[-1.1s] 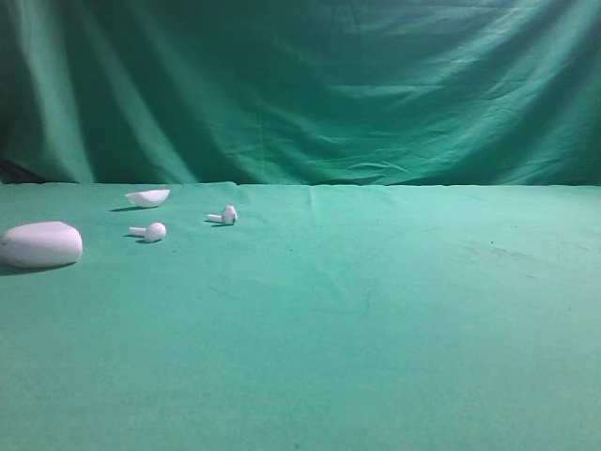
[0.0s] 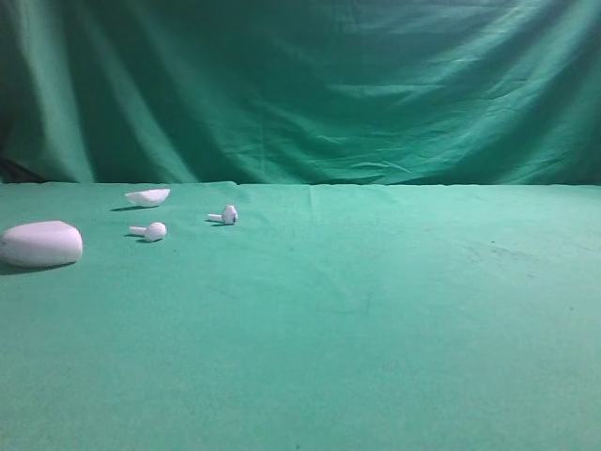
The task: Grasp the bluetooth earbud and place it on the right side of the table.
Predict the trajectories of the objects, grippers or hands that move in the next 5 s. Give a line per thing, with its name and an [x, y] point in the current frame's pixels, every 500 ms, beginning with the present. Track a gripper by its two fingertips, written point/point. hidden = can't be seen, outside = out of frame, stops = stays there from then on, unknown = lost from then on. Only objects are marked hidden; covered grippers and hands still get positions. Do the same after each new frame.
white bluetooth earbud: [225, 216] [225, 216] [225, 216] [225, 216] [225, 216] [228, 214] [234, 210] [239, 207] hidden [581, 69] [598, 219]
black robot gripper: outside outside outside [401, 43]/[413, 46] [308, 101]/[325, 102] [240, 159]/[260, 159] [237, 188]/[257, 187] [234, 216]/[254, 214] outside [578, 72]/[593, 72] [596, 227]/[599, 228]

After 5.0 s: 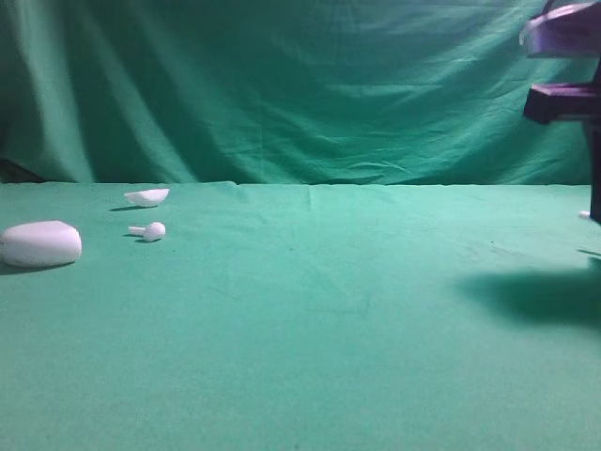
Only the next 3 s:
white bluetooth earbud: [599, 215] [585, 238] stops
black robot gripper: [597, 223]/[599, 225] [578, 213]/[591, 212] [560, 143]/[573, 146] outside outside outside outside

